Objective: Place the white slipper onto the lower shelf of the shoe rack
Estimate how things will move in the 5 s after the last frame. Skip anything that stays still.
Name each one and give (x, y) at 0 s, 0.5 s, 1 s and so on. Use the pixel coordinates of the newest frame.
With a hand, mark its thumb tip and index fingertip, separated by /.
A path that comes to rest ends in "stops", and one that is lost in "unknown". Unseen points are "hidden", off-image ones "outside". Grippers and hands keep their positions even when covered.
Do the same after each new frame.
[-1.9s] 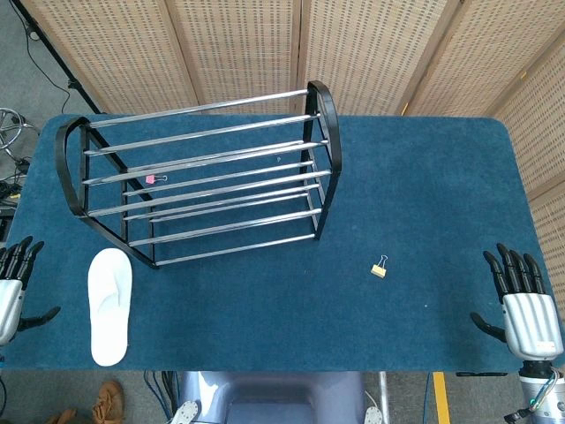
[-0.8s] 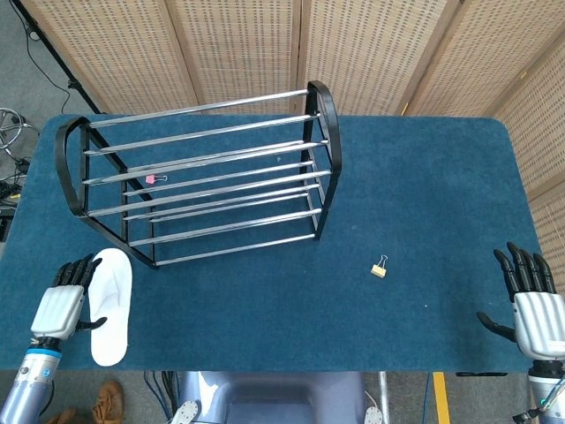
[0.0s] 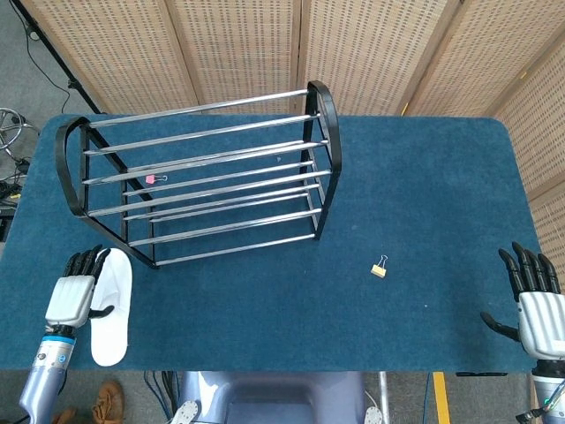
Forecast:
white slipper: (109, 307) (109, 307) (110, 307) (111, 307) (109, 309) (117, 319) (126, 317) (159, 310) (189, 295) (208, 278) (214, 268)
left robot hand: (113, 307)/(109, 250) (107, 298)/(105, 248) (105, 296)/(106, 268) (104, 298)/(108, 283) (105, 304)/(112, 287) (111, 314)/(122, 298) (117, 323)/(132, 306) (147, 319)/(162, 303) (179, 299)/(195, 285) (202, 280)/(217, 267) (208, 263)/(222, 249)
right robot hand: (482, 314)/(500, 250) (481, 314)/(498, 251) (480, 315)/(496, 252) (478, 316)/(495, 253) (478, 316)/(494, 253) (479, 316)/(495, 252) (481, 316)/(499, 252) (483, 315)/(501, 252) (486, 314)/(507, 250) (489, 313)/(509, 249) (491, 313)/(513, 249)

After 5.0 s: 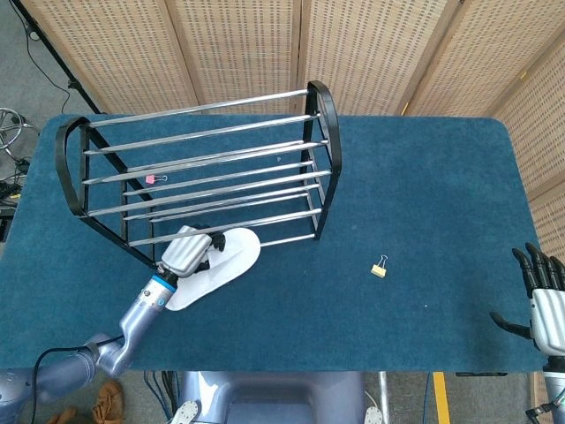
white slipper: (214, 268) (202, 257) (197, 253) (195, 243) (192, 241) (182, 239) (181, 235) stops
left robot hand: (208, 263)/(222, 249) (199, 248)/(208, 233) (192, 243)/(200, 228) (191, 236)/(198, 220) (186, 231)/(190, 215) (177, 228)/(176, 211) (182, 225)/(180, 207) (184, 223)/(182, 203) (181, 224)/(179, 202) (180, 226)/(178, 202) (182, 230)/(180, 204)

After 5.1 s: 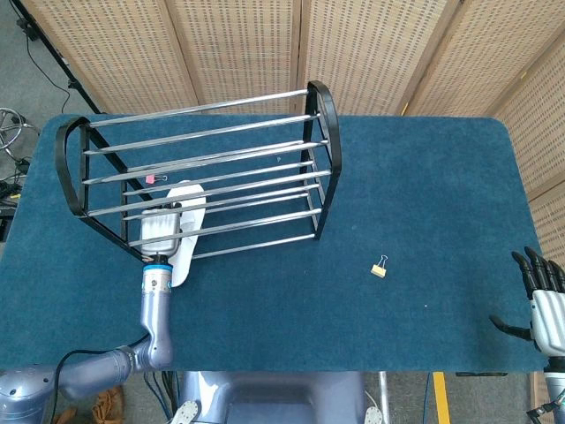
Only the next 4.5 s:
left robot hand: (182, 231)/(180, 204) (182, 234)/(180, 207) (184, 238)/(182, 211) (194, 242)/(191, 218) (209, 255)/(213, 233) (220, 276)/(229, 259) (202, 312)/(214, 295) (123, 334)/(138, 306) (59, 319)/(59, 268) (59, 300)/(43, 240)
right robot hand: (490, 316)/(512, 253) (490, 317)/(512, 253) (491, 317)/(513, 253) (491, 317)/(513, 254) (491, 318)/(513, 254) (489, 319)/(509, 255) (485, 320)/(504, 256) (480, 323)/(497, 257) (479, 323)/(495, 257) (486, 321)/(505, 254)

